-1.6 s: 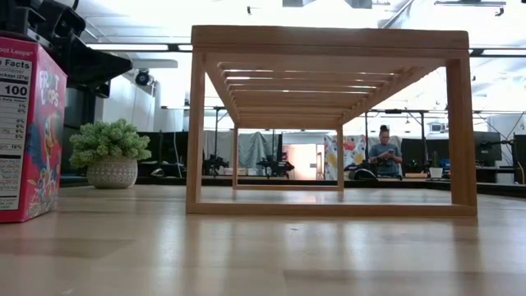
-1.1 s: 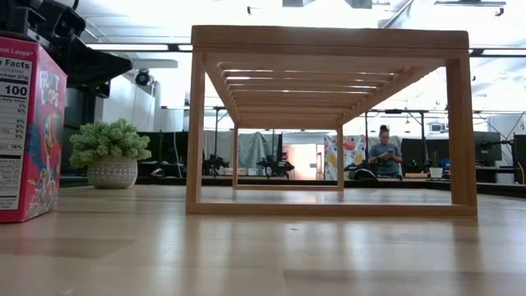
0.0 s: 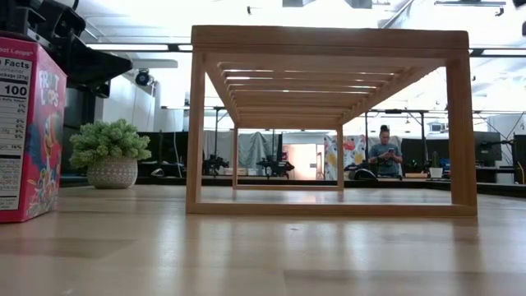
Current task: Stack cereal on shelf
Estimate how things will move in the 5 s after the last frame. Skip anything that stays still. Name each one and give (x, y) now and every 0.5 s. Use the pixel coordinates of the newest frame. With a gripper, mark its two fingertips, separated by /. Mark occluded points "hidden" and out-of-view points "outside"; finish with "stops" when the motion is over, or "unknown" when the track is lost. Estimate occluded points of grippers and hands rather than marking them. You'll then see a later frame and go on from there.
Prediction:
wooden slatted shelf: (330, 120) (330, 120) (317, 120) (304, 120) stops
right gripper: outside outside outside outside outside (335, 38)/(350, 39) (322, 59)/(339, 59) (321, 59)/(337, 59) (316, 56)/(339, 56) (317, 39)/(337, 41) (321, 27)/(338, 28)

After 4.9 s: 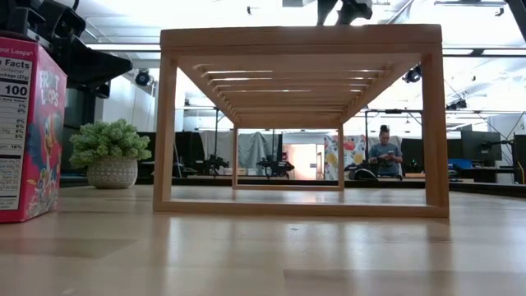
left gripper: (131, 62)/(131, 67) (131, 62)/(131, 67) (131, 62)/(131, 67) (131, 62)/(131, 67) (131, 62)/(131, 67) (131, 62)/(131, 67) (131, 62)/(131, 67) (131, 56)/(133, 62) (131, 41)/(135, 50) (131, 25)/(138, 38) (131, 16)/(140, 31)
right gripper: (319, 26)/(336, 27) (334, 36)/(349, 37) (355, 54)/(370, 56) (366, 69)/(379, 71) (365, 79)/(376, 81) (359, 81)/(370, 84) (351, 81)/(363, 84) (352, 79)/(363, 83) (365, 76)/(374, 80) (378, 73)/(386, 77) (386, 71)/(393, 75)

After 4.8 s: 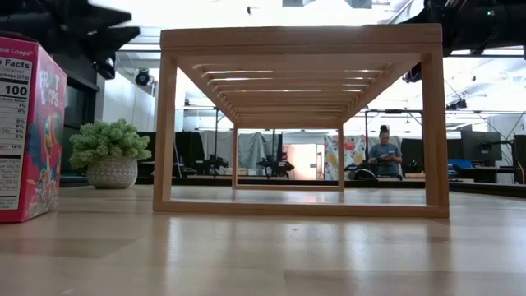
green food container: hidden hidden hidden hidden hidden hidden hidden hidden hidden (94, 39) (180, 26)
left gripper: (131, 16)/(140, 31) outside (21, 59)/(51, 62) (17, 72)/(46, 74) (12, 89)/(39, 92) (12, 107)/(38, 108) (13, 119)/(36, 119) (17, 115)/(37, 115) (22, 103)/(43, 103) outside outside

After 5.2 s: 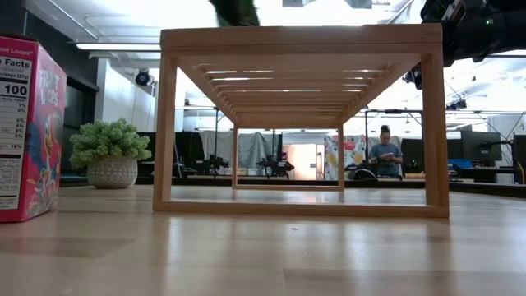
left gripper: outside outside (262, 35)/(273, 36) (270, 31)/(278, 30) outside (240, 39)/(248, 43) (244, 53)/(253, 57) (248, 69)/(258, 72) (253, 81)/(263, 84) (267, 64)/(275, 67) (265, 61)/(273, 64)

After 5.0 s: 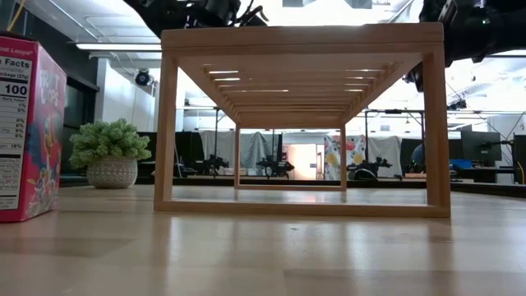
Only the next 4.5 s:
left gripper: (265, 61)/(273, 64) (251, 52)/(260, 55) (238, 43)/(247, 46) (218, 48)/(228, 51) (224, 53)/(233, 56) (236, 66)/(246, 70) (250, 76)/(260, 79) (256, 80)/(266, 83) (260, 77)/(270, 81) (264, 73)/(274, 76)
right gripper: (388, 70)/(394, 74) (362, 55)/(374, 58) (335, 39)/(353, 41) (319, 43)/(339, 44) (317, 51)/(339, 53) (344, 62)/(360, 64) (355, 73)/(369, 76) (358, 78)/(371, 81) stops

